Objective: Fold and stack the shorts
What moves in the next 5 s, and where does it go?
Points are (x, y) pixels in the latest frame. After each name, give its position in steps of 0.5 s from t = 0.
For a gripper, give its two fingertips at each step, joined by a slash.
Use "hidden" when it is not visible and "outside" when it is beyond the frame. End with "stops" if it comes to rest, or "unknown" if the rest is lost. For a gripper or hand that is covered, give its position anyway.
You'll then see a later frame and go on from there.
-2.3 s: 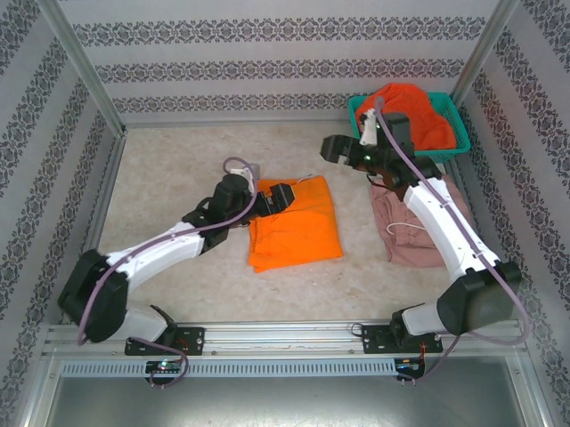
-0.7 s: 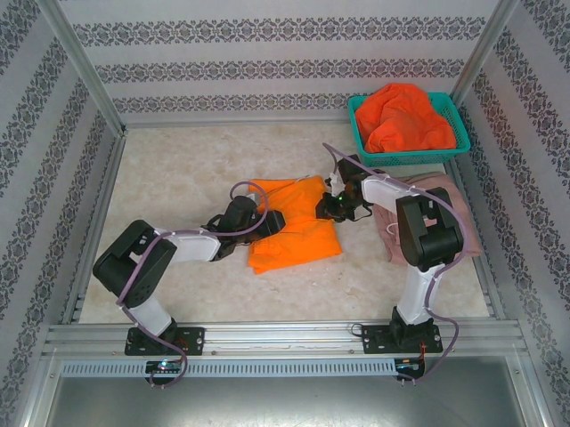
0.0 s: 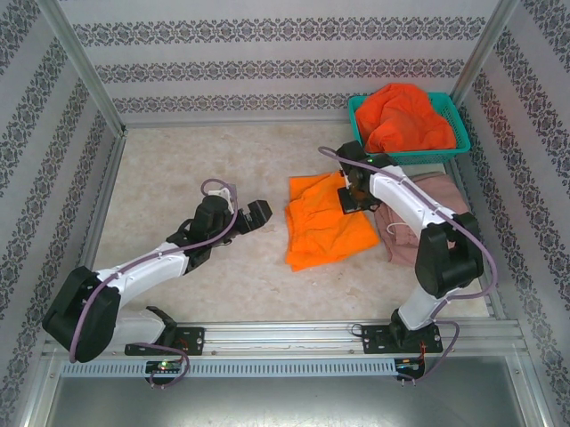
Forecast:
orange folded shorts: (329, 221) (370, 215) (391, 199) (406, 187) (416, 193) (422, 199) (426, 204) stops
robot's right gripper: (356, 207)/(357, 207) (389, 191)/(390, 191) (406, 178)/(407, 178) (419, 166)/(420, 165) (439, 177)/(440, 177) (455, 178)/(458, 178) (437, 170)/(472, 170) (398, 172)/(427, 182) (390, 174)/(414, 190) (394, 103)/(423, 119) (381, 135)/(402, 146)

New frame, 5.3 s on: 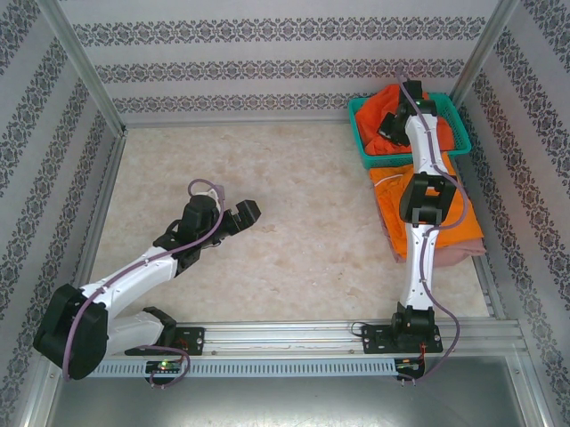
red-orange drawstring shorts: (403, 124) (363, 145) (324, 167) (284, 189) (284, 189) (284, 188) (285, 185) (278, 179) (249, 167) (250, 195) (261, 206)
robot's left gripper: (236, 219)/(257, 208) (232, 216)/(254, 205) (222, 208)/(245, 198) (206, 209)/(230, 198) (220, 216)/(244, 205) (237, 222)/(258, 212) (256, 226)/(272, 218) (266, 214)/(266, 214) (216, 189)/(216, 189) (282, 234)/(301, 234) (210, 192)/(233, 183)
robot's right gripper: (388, 138)/(389, 138) (383, 80)/(384, 81) (305, 45)/(307, 45) (300, 146)/(329, 145) (301, 235)/(328, 226) (310, 242)/(315, 240) (310, 230)/(311, 230) (315, 214)/(316, 214) (289, 116)/(289, 116) (308, 112)/(326, 119) (293, 183)/(316, 174)

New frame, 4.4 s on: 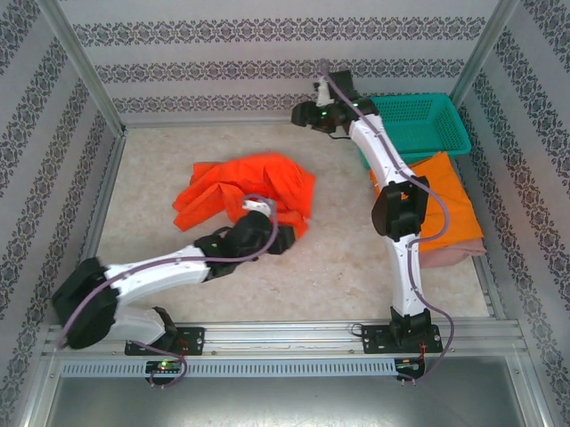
red-orange drawstring shorts: (248, 192) (261, 206) (260, 206) (260, 206) (260, 206) (258, 201) (229, 188) (225, 167) (228, 144) (232, 122) (246, 207)
robot's left gripper: (278, 230)/(291, 230) (220, 189)/(244, 181) (190, 223)/(210, 208) (180, 240)/(190, 220) (186, 234)/(191, 219) (183, 209)/(183, 209) (144, 154)/(144, 154) (152, 148)/(152, 148) (119, 61)/(119, 61) (112, 114)/(112, 114) (128, 223)/(145, 205)
robot's right gripper: (295, 118)/(311, 122) (303, 157)/(327, 154) (288, 256)/(306, 236) (295, 270)/(307, 251) (296, 271)/(305, 257) (305, 253)/(306, 252) (333, 196)/(333, 196) (325, 153)/(326, 152) (322, 75)/(323, 75) (341, 106)/(341, 106) (298, 251)/(310, 227)

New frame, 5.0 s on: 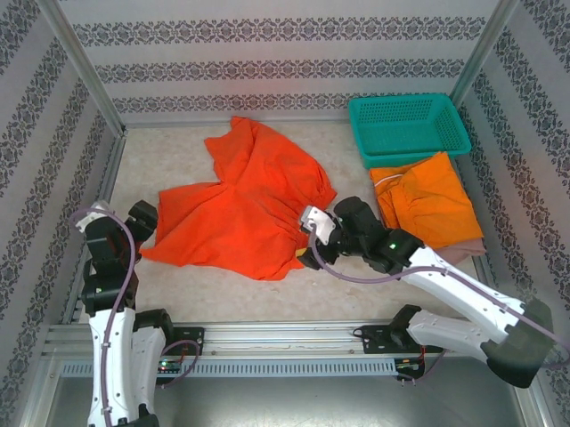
robot's left gripper: (129, 223)/(145, 205) (152, 180)/(173, 161) (187, 136)/(203, 124) (200, 135)/(215, 126) (202, 146)/(214, 140) (206, 148)/(206, 148) (174, 168)/(175, 168) (160, 168)/(177, 149) (170, 214)/(188, 193) (174, 237)/(190, 215) (181, 249)/(197, 227)
robot's right gripper: (299, 251)/(311, 227) (277, 209)/(303, 203) (294, 189)/(319, 195) (293, 178)/(316, 186) (292, 180)/(315, 188) (292, 180)/(315, 189) (297, 176)/(320, 186) (294, 166)/(318, 175) (283, 175)/(309, 182) (290, 178)/(315, 184) (288, 170)/(313, 174)

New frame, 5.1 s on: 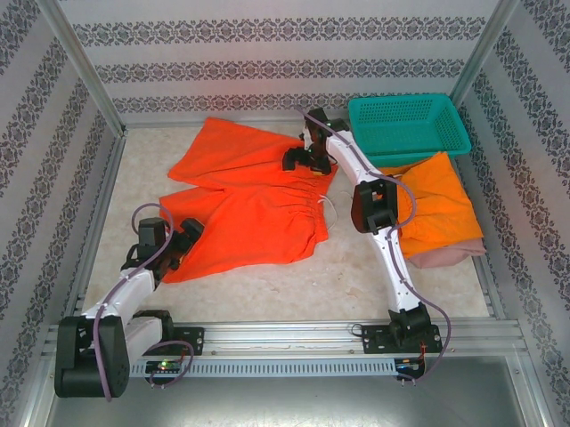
robot's left gripper: (183, 249)/(199, 227) (158, 232)/(179, 209) (153, 283)/(167, 260) (161, 285)/(169, 272) (165, 280)/(171, 270) (160, 286)/(170, 268) (160, 289)/(170, 273) (166, 271)/(166, 271) (166, 251)/(166, 251) (167, 243)/(167, 243) (152, 223)/(152, 223)
robot's right gripper: (290, 170)/(314, 173) (288, 154)/(314, 156) (289, 153)/(317, 148) (309, 182)/(336, 178) (315, 190)/(343, 187) (316, 195)/(344, 191) (316, 196)/(344, 191) (315, 212)/(342, 199) (326, 250)/(334, 226) (321, 242)/(324, 230) (323, 227)/(323, 227)

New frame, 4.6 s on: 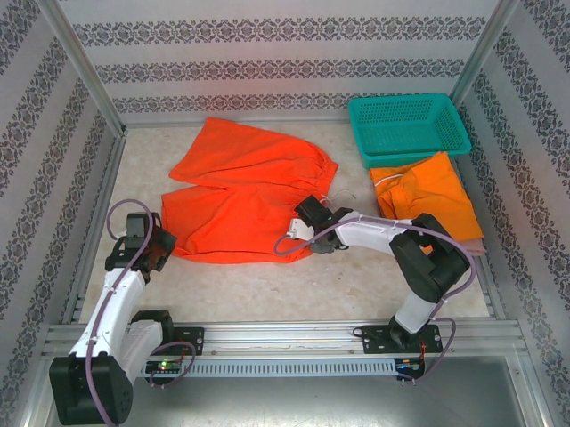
red-orange drawstring shorts: (247, 195) (242, 193) (237, 190) (235, 187) (244, 180) (253, 185) (254, 186) (254, 186) (254, 188) (253, 192) (251, 197)
robot's left gripper: (166, 243)/(166, 243) (148, 217)/(148, 217) (130, 200)/(130, 200) (137, 152)/(137, 152) (183, 96)/(183, 96) (191, 119)/(210, 106) (186, 129)/(210, 112) (197, 174)/(214, 156) (176, 193)/(192, 173) (161, 201)/(177, 179) (176, 218)/(193, 196)
robot's right gripper: (322, 239)/(323, 233) (324, 225)/(324, 225) (321, 229)/(321, 229) (326, 217)/(326, 217) (330, 216)/(331, 216) (339, 215)/(358, 214) (277, 192)/(300, 195) (274, 225)/(297, 231) (285, 227)/(308, 233) (296, 209)/(319, 213) (298, 192)/(320, 201)

